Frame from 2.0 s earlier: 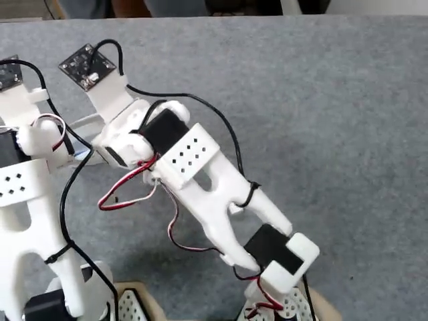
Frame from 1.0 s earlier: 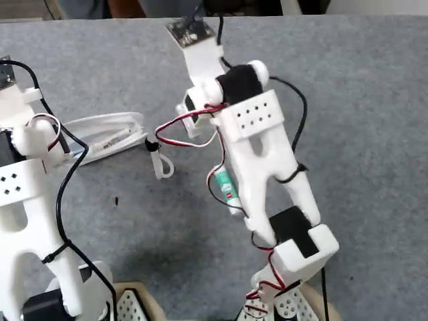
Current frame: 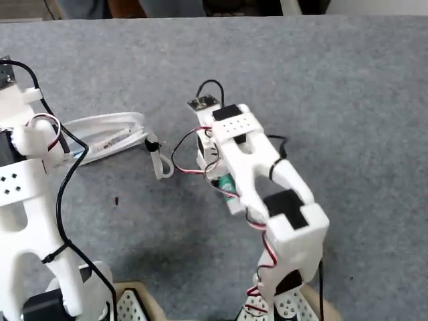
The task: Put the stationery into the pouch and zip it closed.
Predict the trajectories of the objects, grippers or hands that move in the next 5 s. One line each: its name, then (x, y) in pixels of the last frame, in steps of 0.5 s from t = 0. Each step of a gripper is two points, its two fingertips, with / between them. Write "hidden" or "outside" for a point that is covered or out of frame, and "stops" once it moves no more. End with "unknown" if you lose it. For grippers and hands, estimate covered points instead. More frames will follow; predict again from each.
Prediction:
green and white glue stick: (228, 190) (228, 190) (228, 190) (229, 192) (227, 193) (224, 183) (216, 131) (190, 106) (149, 93) (134, 99) (154, 127)
translucent zipper pouch: (100, 139) (100, 140) (100, 140) (100, 140) (100, 140) (100, 140) (100, 138) (109, 138) stops
white labelled pen: (102, 144) (102, 145) (102, 146) (102, 146) (102, 146) (102, 146) (102, 143) (111, 144) stops
right gripper: (215, 183)/(234, 176) (213, 178)/(232, 171) (212, 174)/(231, 168) (212, 175)/(230, 169) (212, 176)/(227, 170) (209, 166)/(223, 160) (201, 112)/(217, 107) (174, 84)/(190, 78) (135, 65)/(155, 58) (120, 68)/(143, 60) (137, 99)/(159, 89)

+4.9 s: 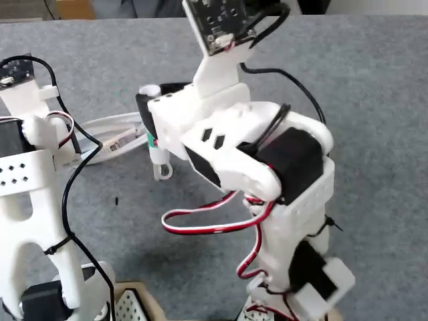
green and white glue stick: (155, 126) (151, 128) (134, 119) (117, 108) (123, 116) (138, 138) (127, 138) (118, 134) (121, 141) stops
right gripper: (138, 97)/(160, 88) (132, 106)/(153, 95) (112, 103)/(132, 89) (93, 94)/(112, 79) (104, 107)/(122, 93) (132, 139)/(150, 125) (135, 140)/(149, 129) (135, 134)/(144, 128) (148, 145)/(155, 141) (170, 161)/(177, 156) (167, 160)/(174, 155)

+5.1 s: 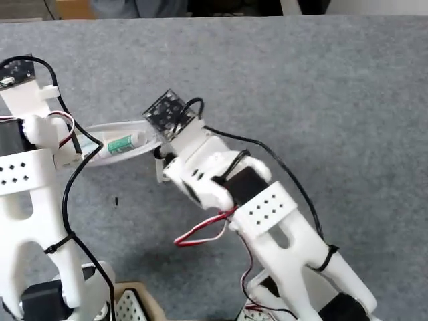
green and white glue stick: (122, 144) (123, 144) hidden hidden hidden hidden hidden (177, 146) (199, 133) (226, 122) hidden
translucent zipper pouch: (114, 143) (115, 143) (117, 140) (119, 137) (121, 134) (125, 135) (138, 139) (158, 134) (182, 120) (209, 108) (198, 115)
white labelled pen: (112, 147) (112, 147) hidden hidden hidden hidden hidden (182, 157) (204, 146) (228, 137) hidden
left gripper: (78, 152)/(75, 157) (78, 152)/(75, 157) (79, 149)/(77, 155) (80, 147)/(78, 152) (81, 144)/(80, 150) (85, 134)/(85, 139) (91, 112)/(91, 118) (93, 94)/(95, 100) (114, 98)/(116, 104) (148, 117)/(150, 124) (148, 119)/(150, 125)
right gripper: (165, 159)/(172, 154) (147, 156)/(154, 151) (149, 143)/(156, 138) (151, 129)/(158, 124) (150, 117)/(157, 112) (143, 113)/(150, 107) (150, 108)/(158, 102) (168, 96)/(176, 91) (197, 81)/(206, 75) (214, 69)/(223, 62) (171, 70)/(180, 64)

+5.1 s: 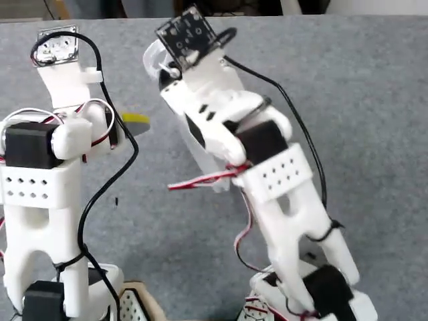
green and white glue stick: hidden (202, 112) (205, 115) hidden hidden hidden (209, 106) hidden hidden hidden hidden
translucent zipper pouch: (195, 116) (198, 113) (201, 112) (205, 110) (209, 107) (209, 107) (202, 102) (205, 105) (211, 114) (201, 122) (210, 150)
left gripper: (148, 119)/(150, 126) (146, 109)/(148, 116) (168, 97)/(169, 103) (188, 92)/(188, 97) (207, 86)/(208, 92) (217, 83)/(218, 89) (214, 79)/(215, 85) (198, 66)/(198, 72) (188, 59)/(187, 66) (192, 79)/(191, 86) (194, 91)/(193, 98)
right gripper: (163, 71)/(172, 64) (178, 54)/(188, 48) (187, 56)/(196, 49) (198, 59)/(207, 53) (209, 63)/(219, 57) (215, 68)/(224, 63) (211, 74)/(221, 68) (204, 79)/(214, 73) (204, 82)/(214, 75) (203, 84)/(213, 78) (200, 86)/(210, 80)

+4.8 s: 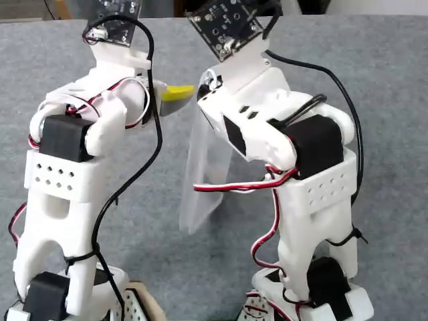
translucent zipper pouch: (209, 154) (211, 144) (206, 140) (206, 139) (207, 133) (208, 127) (209, 121) (208, 118) (207, 115) (203, 118) (208, 118)
left gripper: (194, 88)/(193, 94) (193, 96)/(193, 102) (187, 103)/(187, 109) (195, 98)/(195, 104) (194, 98)/(194, 104) (193, 97)/(192, 104) (194, 96)/(193, 103) (204, 94)/(203, 101) (213, 93)/(213, 100) (189, 84)/(188, 91) (184, 83)/(183, 90)
right gripper: (201, 88)/(211, 82) (199, 84)/(209, 78) (193, 73)/(203, 68) (195, 72)/(204, 66) (197, 70)/(207, 64) (200, 68)/(210, 63) (203, 67)/(213, 62) (205, 69)/(215, 65) (207, 72)/(217, 68) stops

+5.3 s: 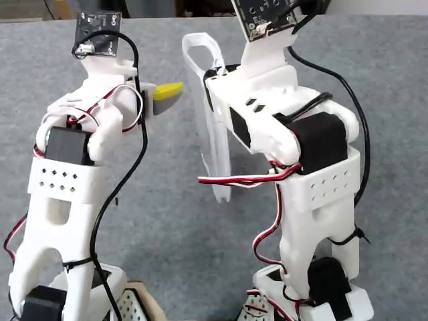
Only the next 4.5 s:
green and white glue stick: hidden hidden hidden hidden (205, 143) hidden hidden hidden (239, 143) (241, 146)
translucent zipper pouch: (211, 117) (213, 114) (219, 113) (218, 148) (214, 145) (227, 138) (227, 138) (226, 138) (226, 139) (221, 139)
left gripper: (183, 84)/(183, 91) (207, 105)/(206, 111) (211, 107)/(210, 113) (207, 108)/(206, 114) (197, 110)/(195, 117) (195, 113)/(194, 120) (213, 107)/(212, 114) (230, 103)/(229, 109) (241, 105)/(240, 112) (238, 100)/(237, 106)
right gripper: (207, 72)/(217, 68) (211, 70)/(222, 66) (223, 70)/(235, 67) (207, 92)/(218, 88) (193, 76)/(204, 72) (230, 64)/(241, 61) (232, 65)/(243, 62) (233, 67)/(245, 64) (234, 75)/(245, 73) (228, 82)/(239, 80)

